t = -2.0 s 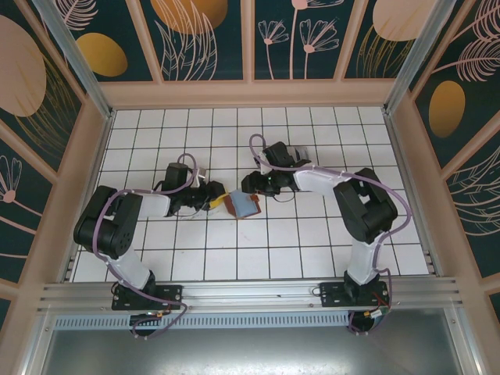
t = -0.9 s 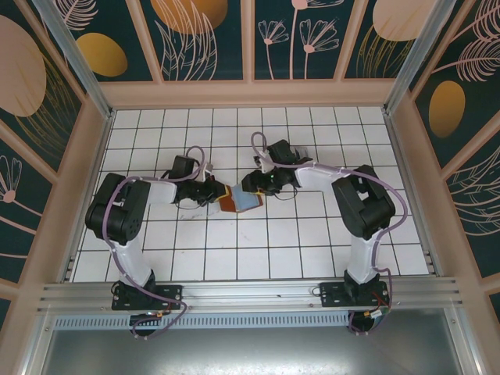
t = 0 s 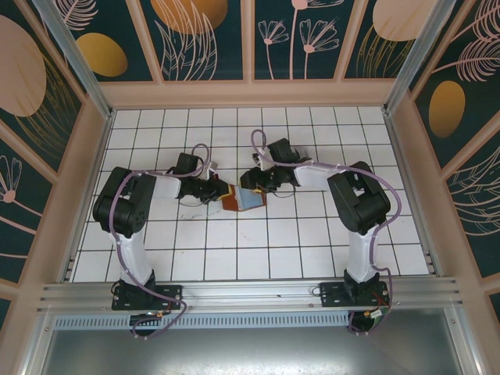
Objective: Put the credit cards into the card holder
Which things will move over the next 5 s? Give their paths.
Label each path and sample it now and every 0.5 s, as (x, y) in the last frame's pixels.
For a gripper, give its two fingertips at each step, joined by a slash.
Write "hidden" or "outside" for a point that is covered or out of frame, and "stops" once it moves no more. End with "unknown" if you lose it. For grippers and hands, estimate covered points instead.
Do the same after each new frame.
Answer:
robot's left gripper: (231, 193)/(231, 192) (232, 192)/(232, 192) (232, 192)/(233, 192) (232, 192)/(233, 191) (220, 191)/(225, 183) (210, 185)/(212, 182) (225, 183)/(226, 183) (228, 191)/(229, 191) stops
robot's right gripper: (240, 186)/(248, 188) (247, 179)/(256, 181) (247, 182)/(255, 184) (238, 186)/(246, 188) (228, 198)/(235, 199) (224, 203)/(232, 204) (222, 201)/(230, 201) (222, 201)/(229, 202) (243, 166)/(253, 167) (293, 151)/(310, 153) (288, 155)/(305, 154)

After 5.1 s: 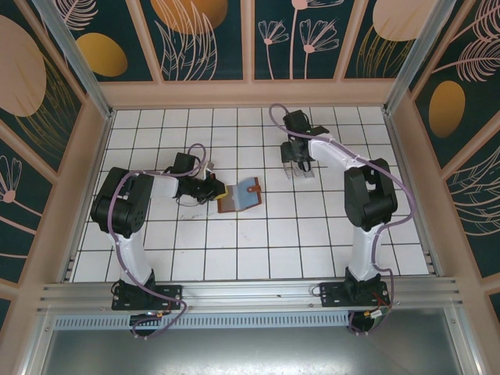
clear plastic card stand: (298, 161) (302, 161) (307, 162) (310, 162) (310, 162) (310, 162) (312, 161) (316, 161) (320, 161) stops
gold credit card: (300, 159) (304, 160) (307, 160) (310, 161) (311, 161) hidden hidden hidden hidden (294, 155) (266, 175)
blue credit card: (302, 159) (305, 160) (309, 160) (312, 160) (312, 160) hidden hidden hidden hidden hidden (323, 159)
robot's right gripper: (289, 156)/(305, 154) (301, 157)/(314, 155) (308, 154)/(312, 153) (309, 154)/(310, 154) (309, 156)/(312, 155) (307, 161)/(316, 159) (312, 159)/(320, 157) (314, 158)/(321, 156) (317, 157)/(317, 157) (311, 151)/(312, 151) (263, 168)/(263, 168)

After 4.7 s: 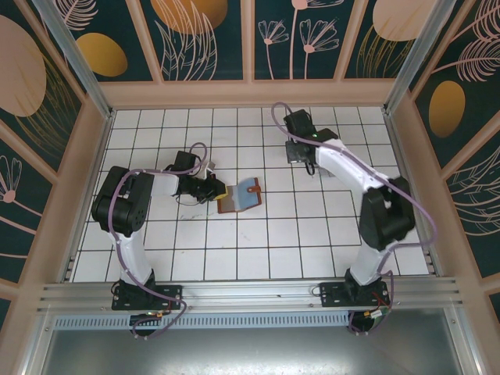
brown leather card holder: (239, 196) (239, 196) (239, 196) (237, 197) (235, 198) (235, 198) (234, 198) (232, 200) (229, 201) stops
gold credit card: (294, 155) (248, 188) (245, 198) (242, 198) (239, 199) (235, 199) (230, 198) (227, 201) (223, 204) (221, 206) (218, 207)
robot's left gripper: (227, 193)/(228, 193) (227, 193)/(228, 193) (226, 193)/(227, 193) (223, 192)/(225, 191) (217, 202)/(218, 202) (218, 201)/(218, 201) (218, 201)/(218, 201) (210, 203)/(211, 202) (208, 213)/(209, 212) stops
robot's right gripper: (301, 152)/(301, 152) (254, 187)/(254, 187) (251, 197)/(251, 197) (250, 197)/(250, 197) (245, 198)/(245, 198) (242, 198)/(242, 198) (238, 197)/(238, 197) (232, 200)/(234, 201) (230, 200)/(234, 200) (225, 204)/(230, 203) (223, 206)/(229, 204)

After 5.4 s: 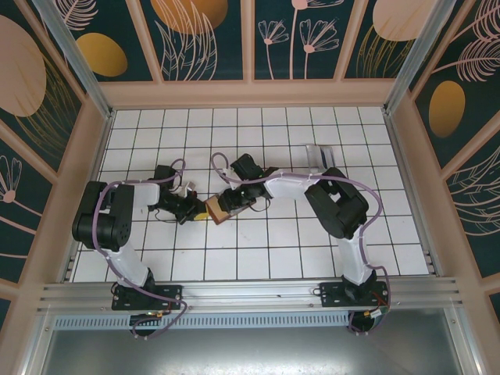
robot's left gripper: (208, 214)/(209, 213) (207, 205)/(207, 205) (207, 195)/(207, 194) (207, 195)/(207, 195) (206, 196)/(207, 196) (206, 198)/(207, 198) (207, 199)/(207, 198) (207, 199)/(207, 198) (207, 199)/(207, 199) (207, 199)/(207, 199) (199, 192)/(201, 191)
robot's right gripper: (221, 208)/(227, 206) (223, 199)/(232, 195) (238, 207)/(249, 205) (239, 209)/(251, 208) (237, 207)/(247, 207) (232, 206)/(239, 205) (225, 200)/(234, 200) (242, 180)/(252, 179) (244, 188)/(254, 189) (235, 203)/(245, 203) (213, 201)/(220, 200)

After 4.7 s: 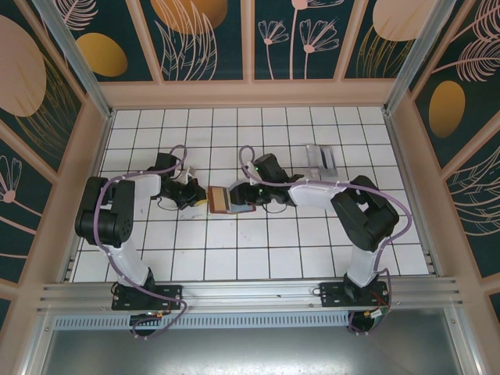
clear plastic card stand: (321, 161) (321, 161) (321, 161) (321, 161) (321, 161) (324, 161) (327, 161) (331, 161) stops
blue credit card: (323, 159) (323, 159) (323, 159) (323, 159) (324, 159) (325, 159) (327, 159) (325, 158) (312, 151) (253, 175) (239, 201)
robot's left gripper: (207, 199)/(207, 199) (195, 186)/(199, 183) (212, 181)/(216, 179) (214, 180)/(220, 177) (212, 181)/(219, 178) (211, 183)/(218, 179) (211, 180)/(219, 177) (212, 179)/(219, 176) (213, 180)/(220, 177) (216, 190)/(218, 189) (215, 198)/(216, 198)
robot's right gripper: (231, 199)/(240, 199) (211, 207)/(219, 206) (253, 155)/(265, 155) (308, 148)/(328, 153) (315, 156)/(335, 157) (322, 158)/(341, 157) (327, 156)/(341, 155) (332, 155)/(335, 154) (324, 149)/(324, 149) (259, 174)/(259, 174) (245, 198)/(245, 198)

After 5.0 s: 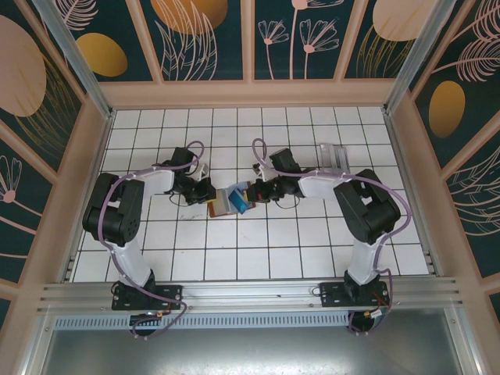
blue credit card: (239, 201) (237, 202) (233, 198) (225, 202) (224, 199) (222, 202) (220, 205) stops
robot's left gripper: (215, 198)/(216, 198) (213, 198)/(214, 198) (213, 206)/(213, 205) (213, 206)/(213, 206) (213, 206)/(214, 206) (213, 206)/(213, 206) (204, 203)/(204, 202) (205, 211)/(205, 211) (204, 207)/(204, 206) (204, 204)/(205, 203) (195, 183)/(198, 181)
robot's right gripper: (245, 198)/(245, 198) (245, 199)/(245, 199) (240, 196)/(240, 196) (233, 201)/(233, 201) (232, 197)/(232, 197) (228, 201)/(228, 201) (224, 204)/(229, 204) (223, 205)/(228, 204) (220, 210)/(226, 207) (224, 206)/(234, 199) (267, 156)/(286, 153)

